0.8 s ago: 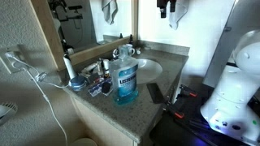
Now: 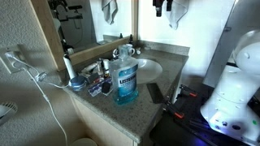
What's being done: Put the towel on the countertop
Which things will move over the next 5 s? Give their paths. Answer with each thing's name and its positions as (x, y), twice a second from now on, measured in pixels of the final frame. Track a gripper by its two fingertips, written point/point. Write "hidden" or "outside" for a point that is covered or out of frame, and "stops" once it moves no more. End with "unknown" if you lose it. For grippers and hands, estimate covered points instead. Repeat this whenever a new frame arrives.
robot gripper: (159, 16)/(169, 11) (146, 7)/(159, 2) outside outside outside outside outside outside outside outside outside

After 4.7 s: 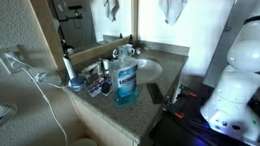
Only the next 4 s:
light grey towel: (173, 8) (172, 16) (170, 24) (164, 39) (163, 45) (165, 50) (167, 54) stops
robot gripper: outside outside outside (167, 20)/(170, 20) (168, 28)/(171, 29) (170, 39)/(173, 39) (171, 49)/(175, 50) (168, 35)/(175, 36) (164, 20)/(175, 22)

